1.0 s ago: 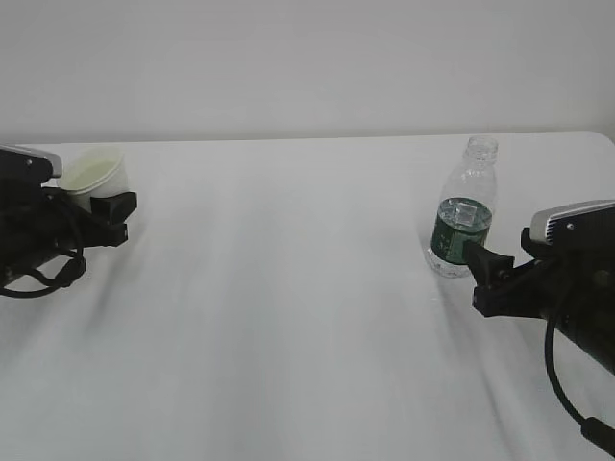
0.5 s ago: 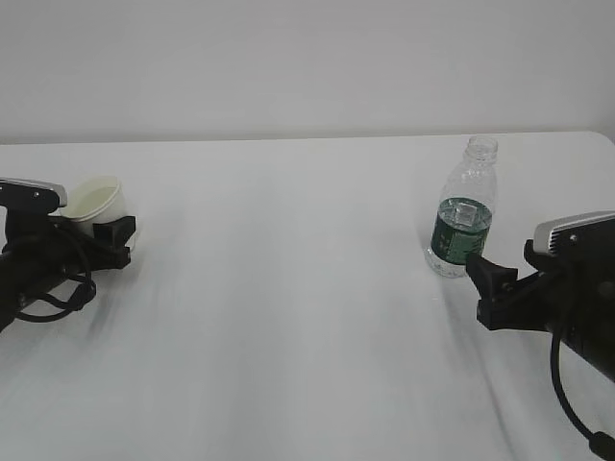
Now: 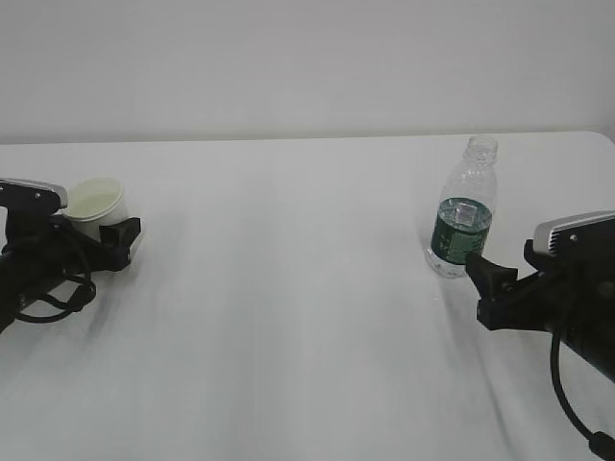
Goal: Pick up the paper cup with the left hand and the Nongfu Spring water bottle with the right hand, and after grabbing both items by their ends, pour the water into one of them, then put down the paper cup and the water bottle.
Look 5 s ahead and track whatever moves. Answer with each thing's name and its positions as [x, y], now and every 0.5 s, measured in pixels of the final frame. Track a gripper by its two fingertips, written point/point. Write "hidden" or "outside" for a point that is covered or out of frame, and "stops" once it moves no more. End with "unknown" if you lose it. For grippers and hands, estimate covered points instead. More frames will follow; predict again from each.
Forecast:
robot's left gripper: [97, 218]/[136, 224] [92, 215]/[137, 223] [83, 231]/[129, 237] [69, 231]/[116, 237] [54, 229]/[103, 235] [52, 212]/[100, 219] [16, 159]/[68, 164] outside/[14, 112] outside outside outside
robot's right gripper: [470, 265]/[520, 253] [470, 265]/[520, 253] [470, 264]/[520, 253] [470, 264]/[520, 253] [478, 256]/[529, 245] [494, 226]/[549, 217] [511, 191]/[569, 183] [526, 173]/[587, 165] [560, 155]/outside [601, 138]/outside outside

